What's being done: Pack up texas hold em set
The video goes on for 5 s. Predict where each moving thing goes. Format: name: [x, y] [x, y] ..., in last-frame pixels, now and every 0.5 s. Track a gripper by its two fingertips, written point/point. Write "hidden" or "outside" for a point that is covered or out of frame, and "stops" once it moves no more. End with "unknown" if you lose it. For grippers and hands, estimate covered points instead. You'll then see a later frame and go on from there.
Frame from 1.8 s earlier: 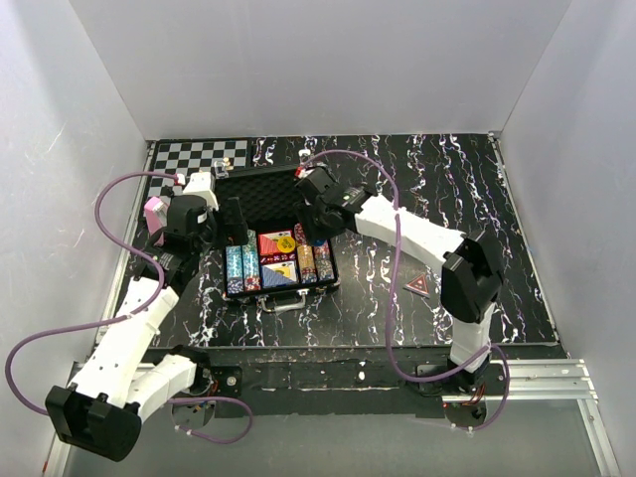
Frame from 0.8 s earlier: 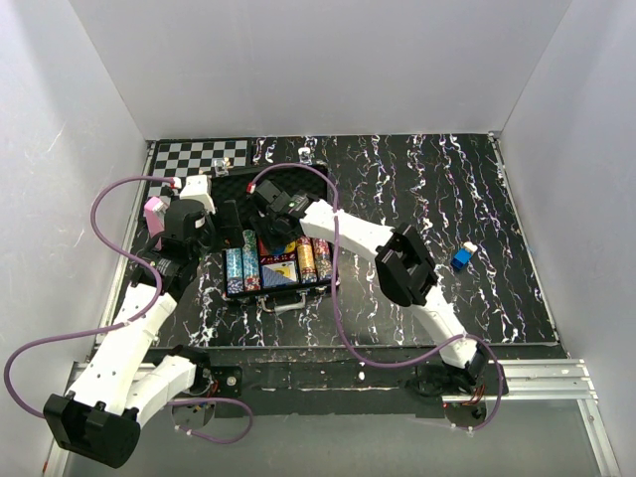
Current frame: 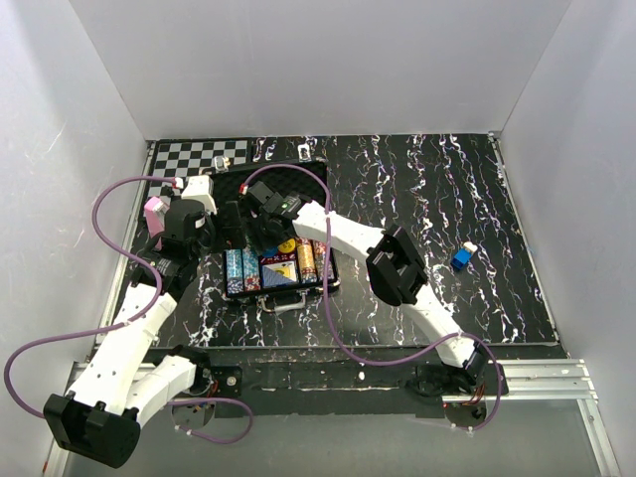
red and black triangular marker: hidden hidden hidden [417, 285] [417, 285] [417, 285] [417, 285] [417, 285] [417, 285] [411, 289] [392, 292]
robot's right gripper: [260, 252]/[278, 243] [258, 253]/[279, 242] [259, 251]/[281, 238] [277, 257]/[300, 242] [326, 266]/[353, 257] [384, 272]/[414, 274] [414, 282]/[442, 294] [414, 280]/[438, 290] [410, 278]/[431, 286] [404, 281]/[420, 287] [373, 276]/[395, 278]

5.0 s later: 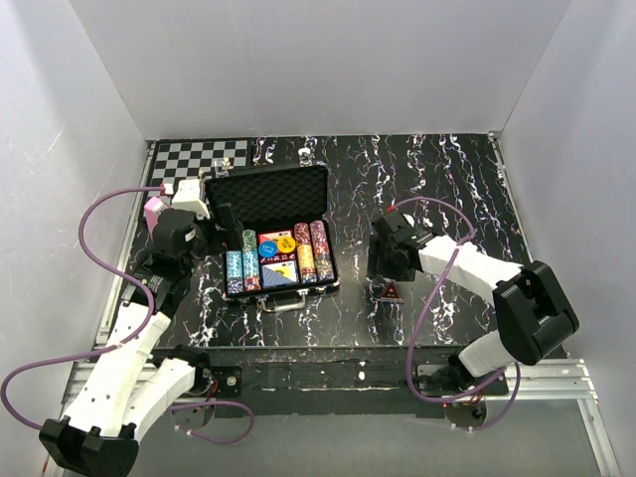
robot's left gripper: [202, 227]/[240, 224] [203, 227]/[241, 224] [204, 228]/[242, 226] [204, 228]/[242, 226] [204, 228]/[242, 226] [204, 228]/[242, 226] [204, 228]/[242, 226] [204, 228]/[242, 226] [206, 228]/[244, 226] [236, 241]/[267, 234] [227, 243]/[260, 236]
robot's right gripper: [372, 275]/[396, 278] [377, 290]/[408, 295] [376, 298]/[407, 303] [377, 300]/[407, 305] [379, 301]/[405, 305] [376, 300]/[407, 304] [377, 298]/[409, 301] [378, 299]/[408, 301] [380, 299]/[406, 301] [368, 289]/[395, 288] [319, 276]/[346, 273]

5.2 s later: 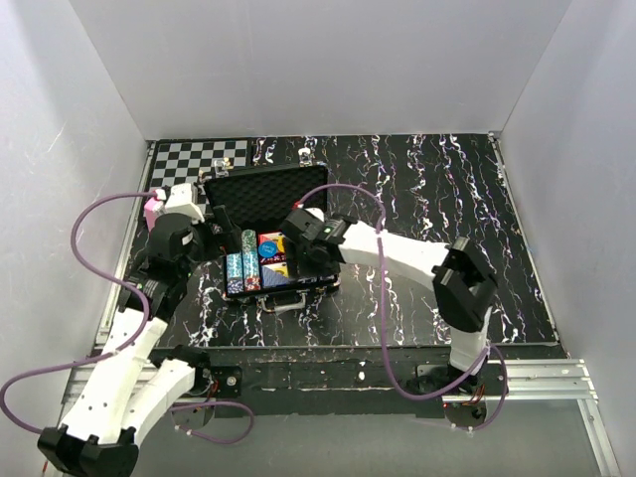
robot's left gripper: [202, 235]/[239, 228] [181, 236]/[220, 226] [180, 237]/[219, 227] [180, 237]/[219, 227] [180, 237]/[219, 227] [181, 237]/[220, 227] [180, 237]/[219, 227] [177, 237]/[216, 228] [208, 179]/[247, 174] [222, 147]/[259, 143] [263, 159]/[295, 157]
robot's right gripper: [295, 279]/[321, 275] [274, 282]/[300, 277] [271, 284]/[296, 278] [267, 286]/[292, 280] [268, 285]/[293, 279] [266, 284]/[296, 277] [265, 280]/[295, 271] [287, 260]/[320, 252] [342, 225]/[374, 226] [346, 247]/[376, 247] [351, 245]/[381, 246]

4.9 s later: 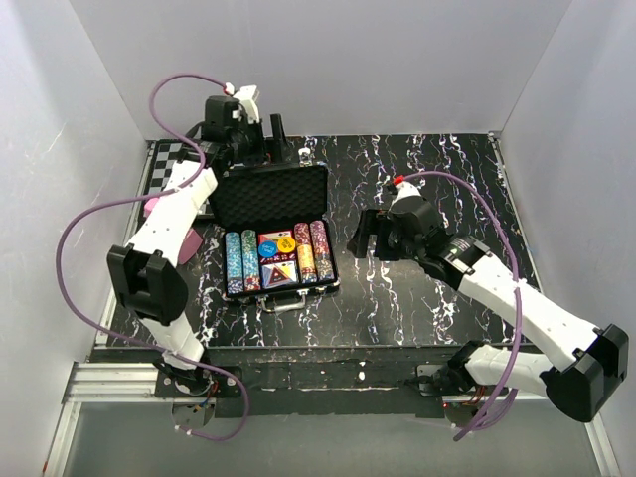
black poker case: [273, 234] [274, 238] [278, 253] [279, 258] stops
robot's left gripper: [260, 155]/[292, 153] [267, 169]/[298, 166] [270, 187]/[301, 182] [261, 196]/[293, 193] [275, 254]/[305, 257] [276, 270]/[307, 274] stops
robot's right gripper: [349, 245]/[379, 245] [358, 251]/[389, 252] [361, 250]/[392, 253] [365, 251]/[395, 254] [354, 267]/[381, 270] [341, 278]/[368, 280] [336, 287]/[363, 288] [326, 280]/[353, 280] [322, 291]/[349, 290] stops

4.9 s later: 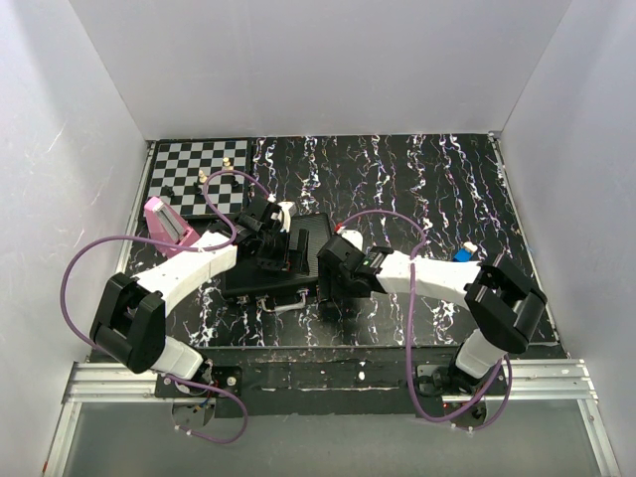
robot's left gripper: [277, 270]/[309, 273] [277, 270]/[309, 273] [277, 270]/[309, 273] [277, 269]/[308, 273] [272, 261]/[304, 265] [224, 267]/[258, 260] [214, 277]/[245, 263] [202, 271]/[233, 258] [221, 271]/[249, 259] [221, 276]/[249, 264] [210, 263]/[242, 251]
robot's right gripper: [323, 295]/[349, 294] [324, 294]/[351, 292] [333, 295]/[363, 292] [337, 292]/[368, 290] [344, 274]/[375, 274] [339, 272]/[369, 272] [334, 268]/[365, 268] [327, 274]/[355, 273] [253, 281]/[270, 275] [227, 304]/[240, 294] [253, 276]/[271, 265]

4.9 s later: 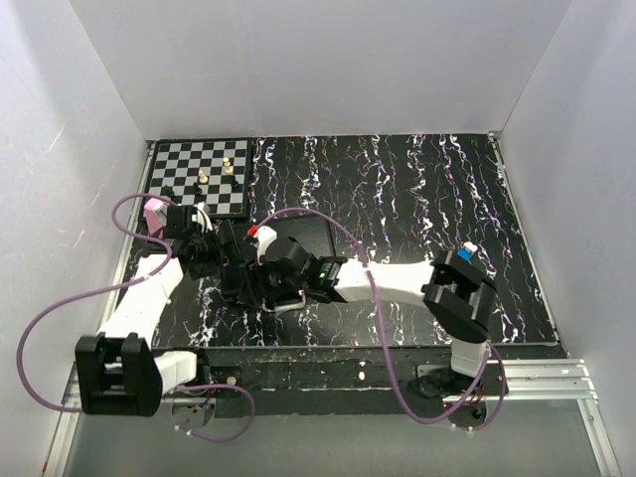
robot's left gripper: [216, 271]/[246, 258] [202, 256]/[236, 246] [220, 277]/[251, 270] [232, 296]/[257, 290] [242, 300]/[263, 294] [245, 304]/[265, 298] [246, 306]/[265, 299] [244, 305]/[266, 296] [237, 301]/[267, 292] [230, 280]/[265, 273] [215, 262]/[251, 256]
robot's right gripper: [239, 296]/[254, 285] [308, 238]/[328, 232] [308, 254]/[325, 248] [303, 255]/[321, 250] [301, 255]/[318, 250] [301, 255]/[318, 250] [301, 255]/[318, 250] [300, 255]/[318, 251] [300, 254]/[317, 250] [297, 255]/[321, 249] [328, 239]/[355, 237]

